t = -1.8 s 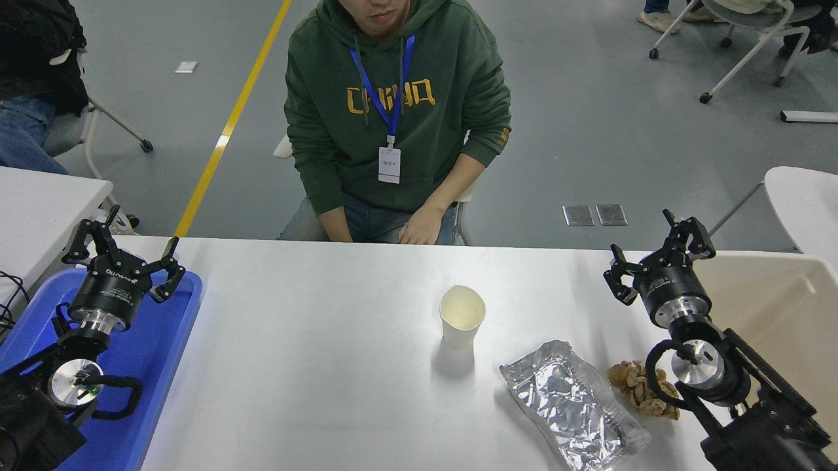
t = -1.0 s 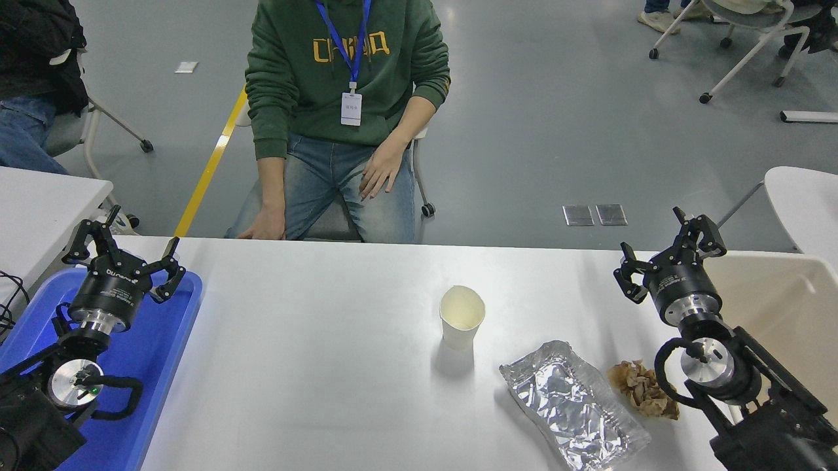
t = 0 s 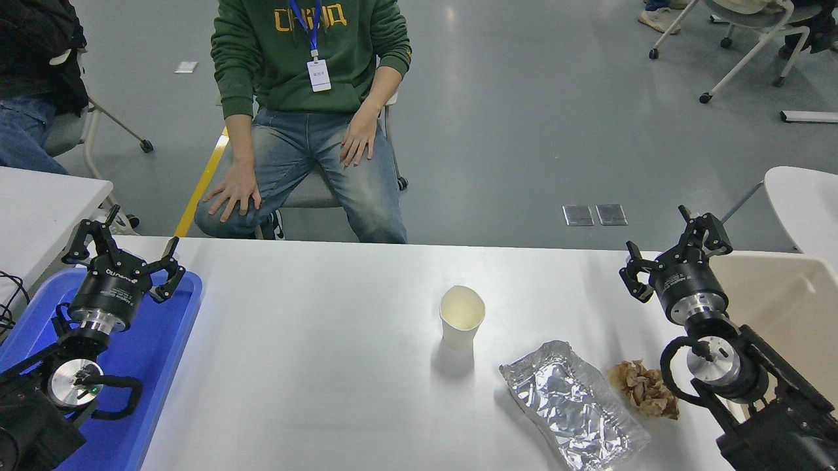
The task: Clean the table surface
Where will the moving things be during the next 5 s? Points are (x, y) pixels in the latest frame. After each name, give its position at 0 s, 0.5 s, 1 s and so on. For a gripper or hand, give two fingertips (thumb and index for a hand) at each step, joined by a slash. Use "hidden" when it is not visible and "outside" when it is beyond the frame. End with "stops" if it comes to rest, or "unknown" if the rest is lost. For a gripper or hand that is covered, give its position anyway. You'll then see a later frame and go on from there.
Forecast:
white paper cup: (461, 317) (461, 317) (461, 317) (461, 317) (461, 317) (461, 317) (461, 317) (469, 318) (479, 294) (529, 254) (593, 223)
left hand: (258, 208)/(224, 221) (255, 205)/(223, 219) (256, 204)/(224, 217) (258, 204)/(226, 218) (259, 204)/(227, 218) (259, 204)/(228, 218) (259, 204)/(228, 218) (259, 204)/(229, 218) (269, 186)/(246, 204) (289, 147)/(279, 168) (265, 123)/(256, 141)
right hand: (342, 149)/(343, 166) (343, 149)/(346, 167) (343, 149)/(346, 167) (343, 149)/(346, 167) (343, 149)/(346, 167) (343, 149)/(346, 168) (343, 149)/(346, 169) (343, 149)/(346, 169) (340, 147)/(341, 166) (320, 147)/(337, 165) (304, 144)/(321, 163)
robot's right gripper: (687, 205)/(638, 238) (674, 187)/(630, 225) (541, 212)/(544, 254) (485, 273)/(516, 293) (476, 302)/(515, 312) (463, 309)/(504, 318) (457, 317)/(490, 320) (478, 319)/(478, 319) (479, 303)/(479, 303) (545, 254)/(545, 254) (620, 214)/(620, 214)

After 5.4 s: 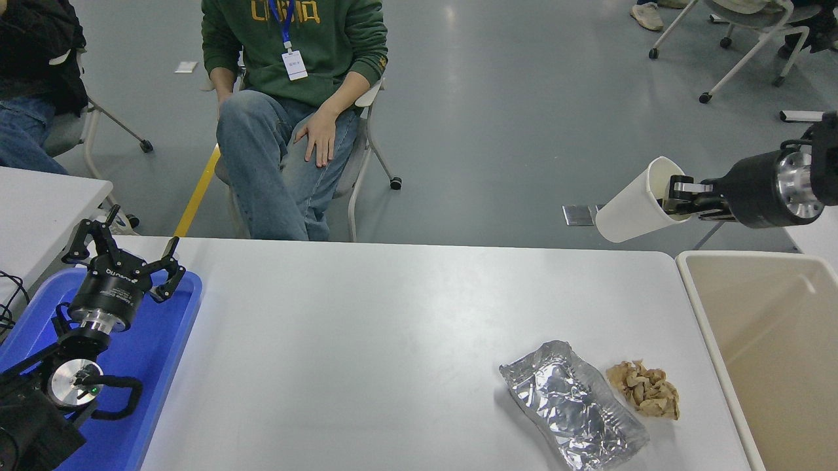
white paper cup: (643, 201) (711, 211) (784, 248) (823, 300) (815, 336) (807, 349) hidden hidden hidden hidden hidden
left hand: (238, 107)/(228, 123) (244, 111)/(236, 134) (253, 109)/(237, 131) stops
right hand: (293, 141)/(306, 161) (297, 132)/(306, 152) (294, 135)/(301, 153) (289, 138)/(296, 155) (287, 140)/(293, 156) (287, 140)/(293, 156) (287, 140)/(293, 156) (287, 140)/(293, 156) (272, 135)/(276, 158) (253, 126)/(250, 159) (256, 126)/(247, 153)
robot's right gripper: (647, 208)/(647, 208) (717, 216)/(717, 216) (820, 249)/(820, 249) outside (831, 348)/(831, 348) (800, 335)/outside (799, 323)/(837, 370) (790, 269)/(815, 318) (705, 198)/(699, 248) (608, 195)/(583, 240) (558, 204)/(525, 245)

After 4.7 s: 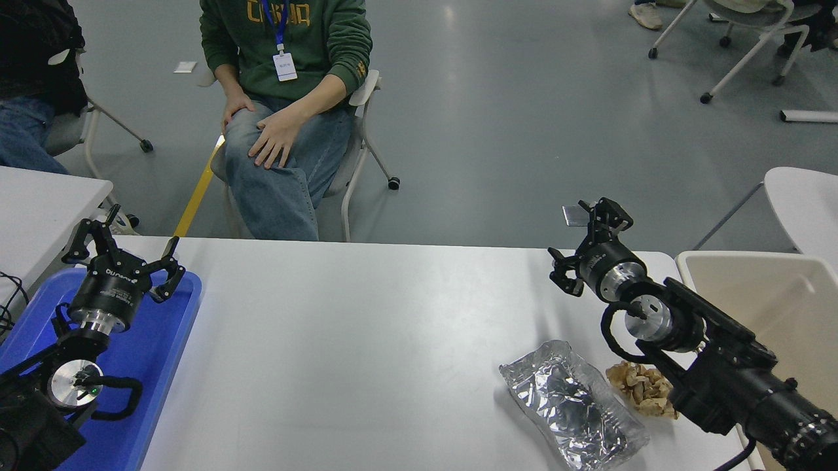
right hand: (258, 124)/(249, 156) (254, 127)/(246, 150) (254, 127)/(246, 149) (253, 130)/(245, 149) (253, 132)/(244, 149) (254, 128)/(246, 142) (260, 118)/(252, 127) (264, 113)/(254, 120) stops
robot's right gripper: (580, 201)/(551, 244) (553, 207)/(520, 247) (529, 231)/(520, 278) (558, 292)/(576, 328) (599, 334)/(635, 343) (599, 400)/(636, 389) (593, 419)/(626, 406) (577, 413)/(608, 401) (585, 391)/(617, 380) (584, 389)/(616, 378) (567, 399)/(595, 388)

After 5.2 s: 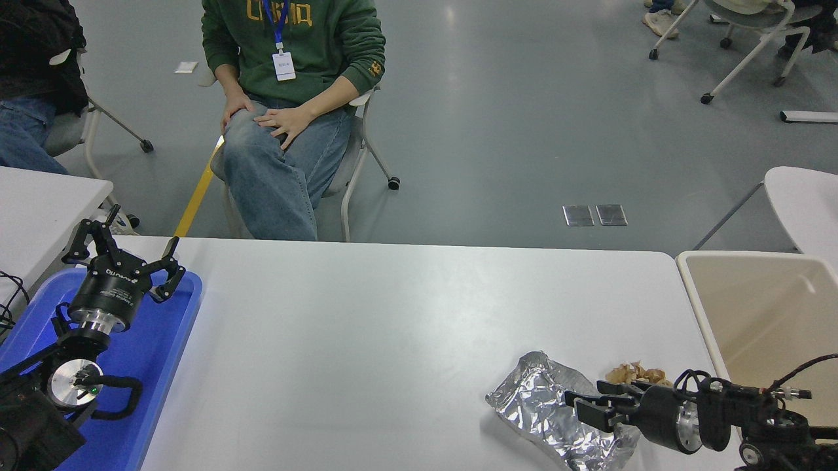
aluminium foil tray: (563, 416) (559, 419) (561, 421) (590, 413) (658, 368) (743, 291) (781, 260) (812, 240) (828, 244) (830, 266) (819, 301)
right hand: (264, 113)/(254, 120) (264, 113)/(254, 120) (264, 113)/(254, 120) (264, 113)/(254, 120) (264, 113)/(254, 120) (264, 113)/(253, 120) (264, 113)/(254, 120) (264, 113)/(254, 120) (264, 112)/(253, 120) (260, 114)/(249, 126) (242, 126)/(236, 149)
robot's right gripper: (562, 399)/(590, 389) (549, 402)/(567, 395) (574, 404)/(574, 404) (599, 397)/(599, 397) (673, 343)/(673, 343) (761, 269)/(761, 269) (803, 248)/(803, 248) (834, 236)/(834, 236) outside outside outside

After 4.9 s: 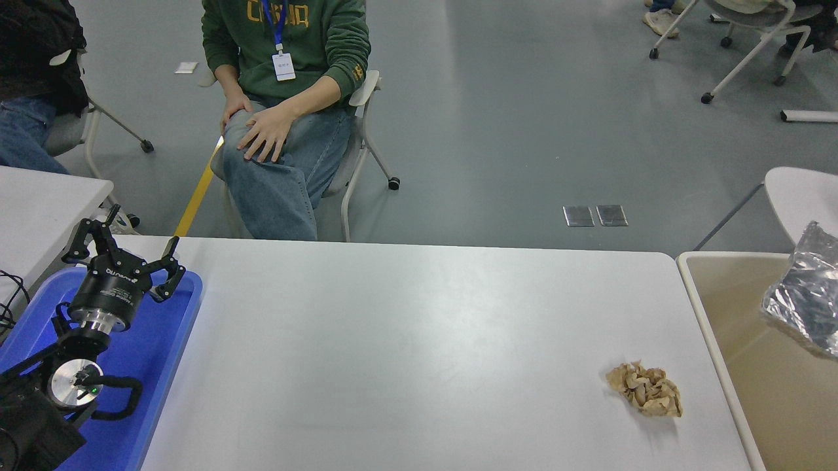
aluminium foil tray: (825, 293) (794, 333) (794, 359) hidden hidden hidden hidden hidden hidden hidden hidden
right hand: (246, 123)/(237, 148) (227, 137)/(232, 154) (227, 134)/(224, 146) (230, 127)/(225, 140) (238, 119)/(231, 134) (252, 117)/(242, 125) (261, 115)/(249, 120) stops
robot's right gripper: outside (827, 356)/(827, 356) (820, 365)/outside (812, 358)/outside (822, 321)/outside (750, 229)/(736, 279) (651, 194)/(622, 240) (602, 197)/(565, 236) (598, 204)/(561, 242) (617, 209)/(588, 252) (629, 216)/(633, 262)

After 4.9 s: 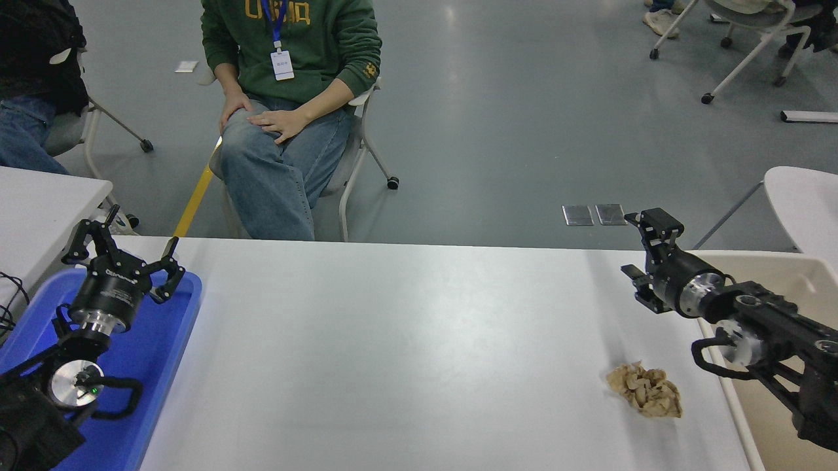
crumpled brown paper: (644, 390) (644, 390) (644, 390) (644, 390) (641, 390) (640, 388) (663, 375) (729, 335) (803, 265) hidden hidden
robot's right gripper: (630, 213)/(625, 260) (627, 257)/(658, 286) (620, 320)/(665, 319) (615, 372)/(658, 358) (623, 395)/(666, 379) (627, 393)/(627, 393) (654, 386)/(654, 386) (712, 344)/(712, 344) (801, 268)/(801, 268) outside outside

